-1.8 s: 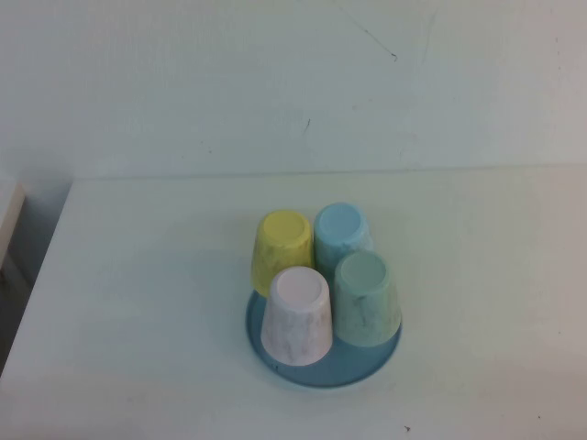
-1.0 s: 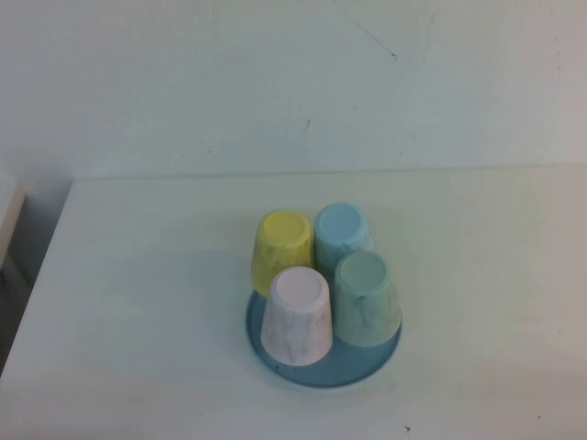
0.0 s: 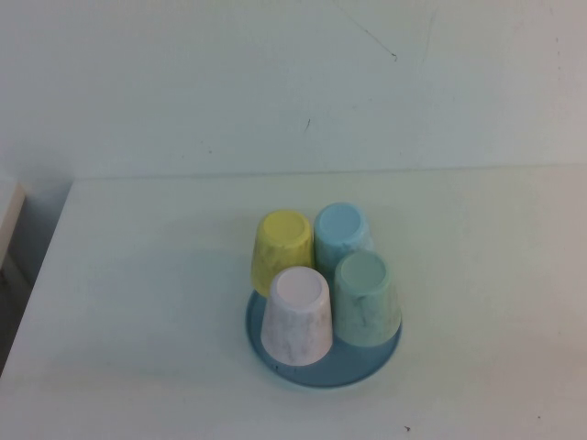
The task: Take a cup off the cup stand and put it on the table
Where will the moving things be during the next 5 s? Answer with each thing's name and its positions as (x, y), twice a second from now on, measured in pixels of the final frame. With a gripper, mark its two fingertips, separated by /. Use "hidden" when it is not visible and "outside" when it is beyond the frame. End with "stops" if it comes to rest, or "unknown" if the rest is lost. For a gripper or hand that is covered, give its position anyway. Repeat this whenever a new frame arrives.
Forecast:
pink cup: (297, 316) (297, 316) (297, 316) (297, 316) (297, 316) (297, 316) (297, 316) (298, 317) (302, 318) (306, 304) (369, 232)
robot's left gripper: outside outside outside (86, 378)/(86, 378) (129, 284)/(129, 284) (188, 260)/(188, 260) (279, 261)/(324, 285) (281, 278)/(334, 306) (283, 297)/(326, 320) (277, 298)/(321, 322) (318, 186)/(372, 204)

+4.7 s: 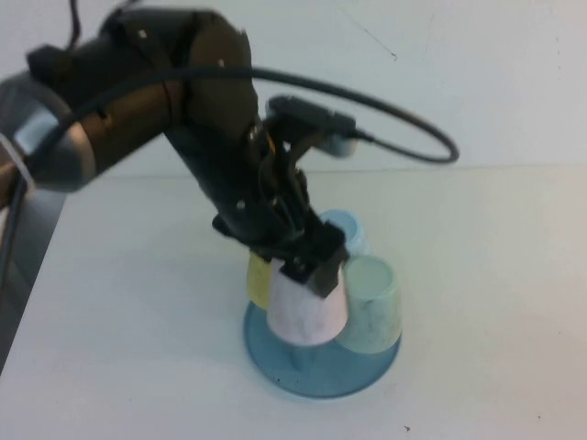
pink cup: (306, 294) (411, 191) (515, 88) (578, 26) hidden hidden (563, 266) (520, 323) (512, 320) (503, 317) (496, 315)
robot's left gripper: (279, 271)/(325, 295) (389, 139)/(453, 144) (546, 19)/outside outside outside (570, 159)/outside (391, 90)/(392, 90) (203, 236)/(204, 236) (170, 334)/(171, 334) (146, 324)/(146, 324) (64, 314)/(64, 314)
robot's right gripper: outside outside outside outside outside outside (584, 312)/(585, 311) (524, 377)/(525, 376) (511, 380)/(522, 364) (507, 362)/(528, 336) outside

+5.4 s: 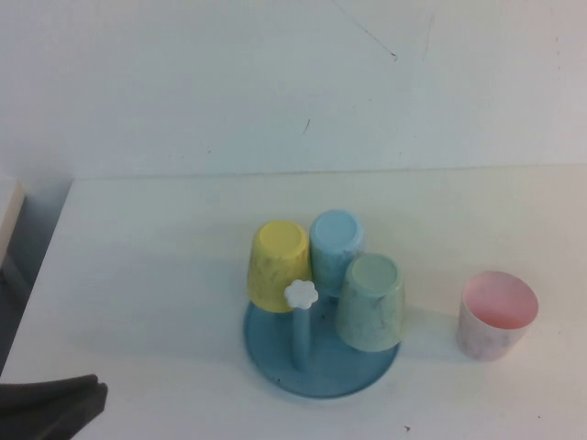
robot's left gripper: (104, 396)/(105, 396) (107, 390)/(107, 391) (107, 390)/(107, 391) outside outside outside stops

